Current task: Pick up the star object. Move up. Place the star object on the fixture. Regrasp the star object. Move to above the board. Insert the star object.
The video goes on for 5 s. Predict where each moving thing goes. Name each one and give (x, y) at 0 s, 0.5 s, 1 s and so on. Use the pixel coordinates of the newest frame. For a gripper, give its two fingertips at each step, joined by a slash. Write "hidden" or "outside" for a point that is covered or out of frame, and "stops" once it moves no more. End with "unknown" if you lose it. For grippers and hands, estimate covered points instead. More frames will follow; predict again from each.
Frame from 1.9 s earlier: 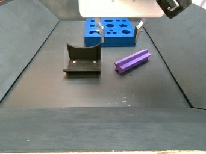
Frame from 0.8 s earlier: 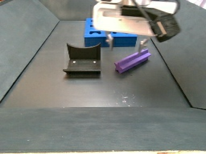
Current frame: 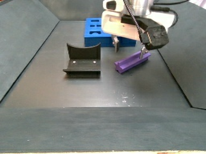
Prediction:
purple star peg: (133, 61) (133, 61) (131, 60) (130, 59) (129, 58) (131, 50) (133, 40) (135, 26) (136, 18) (128, 31) (114, 31)
gripper: (118, 52)/(139, 58) (120, 57)/(140, 64) (127, 59)/(135, 63) (126, 58)/(134, 62) (126, 58)/(134, 61) (127, 50)/(136, 54) (128, 40)/(138, 43) (131, 25)/(141, 28) (131, 21)/(144, 24) (120, 34)/(133, 36) (105, 39)/(119, 40)

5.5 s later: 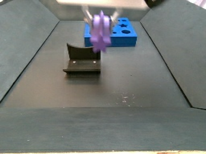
purple star peg: (101, 31) (93, 24) (87, 20) (85, 33) (83, 45) (83, 48) stops
gripper: (92, 30)/(106, 30) (84, 21)/(98, 21) (78, 20)/(91, 20) (77, 31)/(89, 31) (77, 47)/(89, 47) (76, 48)/(87, 47) (68, 43)/(93, 43) (64, 26)/(92, 25) (62, 6)/(90, 4) outside outside

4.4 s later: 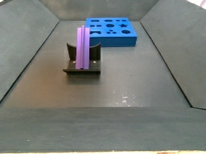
purple star peg: (83, 48) (83, 48) (83, 48) (83, 48) (83, 48) (83, 48) (83, 48) (83, 48) (83, 44) (83, 40) (83, 36)
gripper: outside outside outside outside outside outside (68, 1)/outside (71, 22)/(95, 21) (72, 37)/(95, 35) (80, 44)/(90, 43) (79, 34)/(89, 33)

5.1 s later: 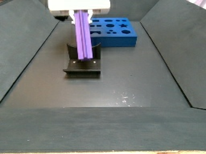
purple star peg: (83, 35) (81, 18) (80, 5) (79, 0) hidden hidden hidden hidden (119, 0) (122, 0) (122, 4)
gripper: (78, 30)/(89, 29) (76, 12)/(88, 12) outside outside outside outside outside outside outside outside outside

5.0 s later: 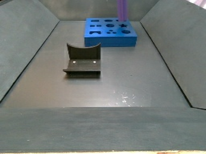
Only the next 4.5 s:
purple star peg: (122, 4) (123, 6) (123, 9) (125, 9) (126, 9) (127, 9) (126, 10) (124, 12) (122, 15) (120, 19)
gripper: outside (118, 1)/(126, 0) (121, 1)/(128, 0) outside/(129, 0) (124, 0)/(132, 1) (126, 0)/(134, 2) (123, 1)/(131, 2) (121, 8)/(129, 9) (119, 13)/(126, 14) (118, 13)/(125, 14)

